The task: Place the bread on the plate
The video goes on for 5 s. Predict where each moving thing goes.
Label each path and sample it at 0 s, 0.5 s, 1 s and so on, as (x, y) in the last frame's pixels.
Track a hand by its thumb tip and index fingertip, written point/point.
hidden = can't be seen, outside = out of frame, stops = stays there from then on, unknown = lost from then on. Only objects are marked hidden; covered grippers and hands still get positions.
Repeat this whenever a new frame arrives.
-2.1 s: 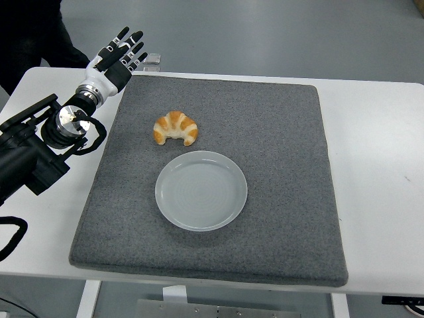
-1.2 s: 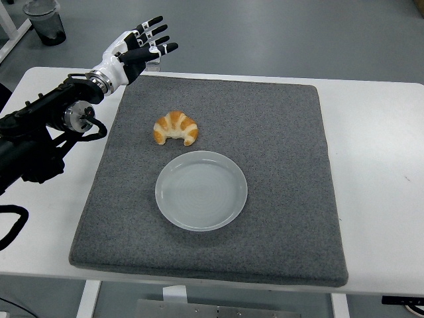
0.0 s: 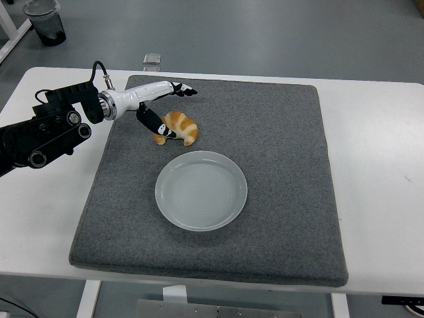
croissant: (176, 128) (176, 128) (176, 128) (176, 129) (176, 123) (181, 105) (193, 70) (218, 73) (240, 107) (234, 146) (217, 174)
black and white robot hand: (175, 136)/(196, 92) (178, 141)/(195, 102) (181, 146)/(201, 111) (182, 145)/(198, 121) (182, 132)/(196, 117) (187, 115)/(201, 99) (200, 81)/(216, 63) (223, 87)/(245, 68) (240, 122)/(270, 108) (231, 160)/(263, 152) (214, 185)/(242, 181)

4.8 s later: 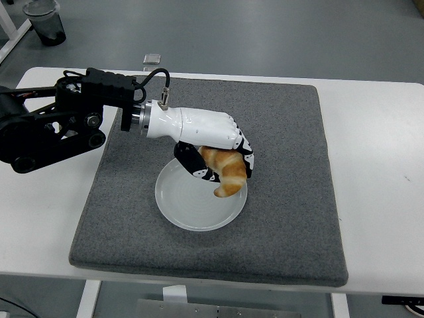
croissant: (223, 168) (210, 182) (205, 185) (200, 192) (199, 191) (201, 187) stops
black and white robot hand: (219, 180)/(249, 176) (208, 192)/(234, 188) (203, 195)/(229, 191) (198, 201)/(223, 197) (197, 201)/(221, 196) (200, 200)/(238, 184) (206, 191)/(253, 162) (218, 175)/(264, 131) (232, 110)/(248, 51) (199, 53)/(188, 14) (166, 29)/(144, 13)

